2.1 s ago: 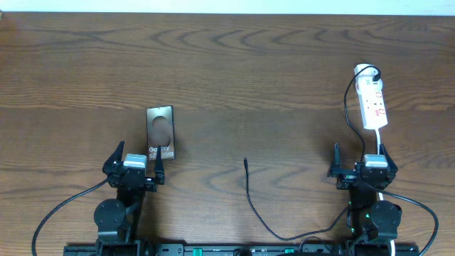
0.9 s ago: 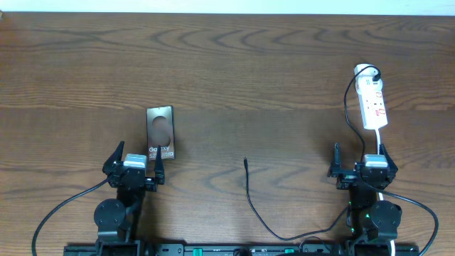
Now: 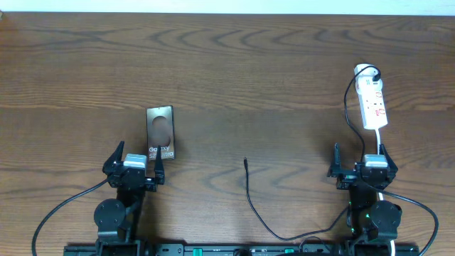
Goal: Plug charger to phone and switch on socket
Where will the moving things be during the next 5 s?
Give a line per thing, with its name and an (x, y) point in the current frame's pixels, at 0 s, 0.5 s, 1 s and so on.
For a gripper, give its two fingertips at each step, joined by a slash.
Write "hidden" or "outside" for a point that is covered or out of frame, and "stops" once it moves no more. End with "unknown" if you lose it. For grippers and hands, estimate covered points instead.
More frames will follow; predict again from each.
robot's left gripper: (125, 143)/(159, 148) (125, 143)/(159, 148) (125, 143)/(159, 148) (125, 143)/(159, 148) (125, 143)/(159, 148) (125, 143)/(159, 148) (124, 143)/(158, 148) (120, 110)/(155, 114) (122, 70)/(156, 72) (131, 88)/(163, 89) (130, 109)/(161, 107)

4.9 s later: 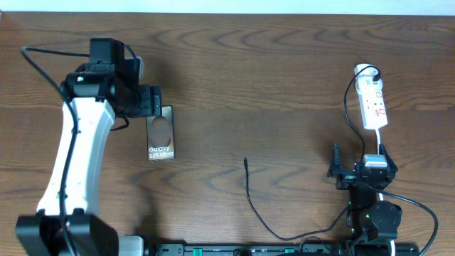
robot's left gripper: (129, 106)/(160, 104) (134, 116)/(164, 113) (135, 118)/(167, 116) (134, 118)/(167, 115) (134, 118)/(167, 115) (137, 123)/(170, 120) (138, 126)/(170, 124) (141, 132)/(172, 129) (146, 131)/(178, 130) stops

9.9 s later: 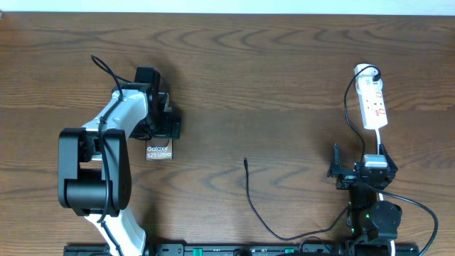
Galaxy smartphone: (159, 134) (159, 134) (158, 133) (158, 133) (158, 133) (158, 133) (158, 133) (163, 127) (173, 114) (194, 102) (207, 85)
robot's left gripper: (145, 135)/(175, 136) (145, 135)/(174, 136) (147, 135)/(172, 136) (148, 135)/(171, 136) (148, 135)/(171, 136) (148, 135)/(171, 136) (148, 135)/(171, 136) (151, 128)/(175, 129) (163, 115)/(187, 116) (188, 105)/(206, 100) (202, 94)/(214, 81)

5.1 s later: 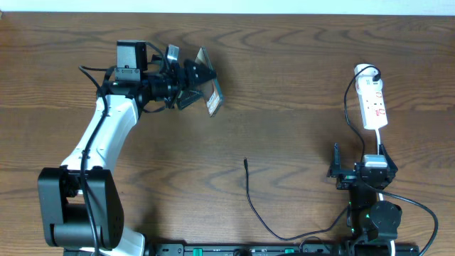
Galaxy smartphone: (209, 82) (213, 65) (214, 58) (215, 60) (215, 60) (215, 60) (215, 60) (215, 60) (215, 59) (215, 59) (212, 55)
robot's left gripper: (204, 91)/(215, 75) (212, 77)/(214, 52) (215, 71)/(214, 42) (216, 73)/(215, 44) (216, 73)/(215, 44) (216, 73)/(215, 44) (216, 73)/(215, 44) (216, 73)/(215, 44) (216, 73)/(215, 44) (216, 73)/(215, 44) (212, 67)/(213, 42)

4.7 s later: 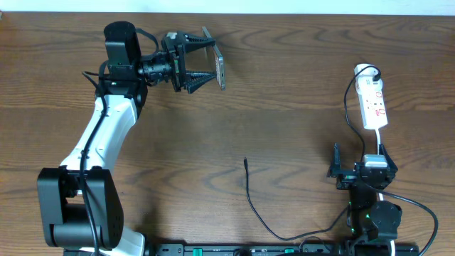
Galaxy smartphone: (215, 58) (210, 53) (208, 52) (209, 58) (208, 57) (205, 54) (202, 50) (198, 41) (203, 39) (208, 40) (214, 40)
robot's left gripper: (215, 71)/(214, 43) (209, 63)/(212, 41) (207, 65)/(212, 46) (207, 67)/(212, 49) (207, 67)/(211, 49) (206, 66)/(211, 47) (203, 60)/(206, 39) (199, 52)/(200, 29) (204, 49)/(206, 28) (208, 50)/(210, 29) (218, 53)/(221, 32)
robot's right gripper: (337, 145)/(378, 145) (337, 145)/(378, 145) (337, 145)/(378, 145) (336, 144)/(377, 145) (313, 149)/(347, 139) (294, 130)/(319, 111) (253, 101)/(265, 77) (226, 100)/(239, 73) (225, 83)/(245, 60) (218, 72)/(238, 50) (216, 71)/(232, 51)

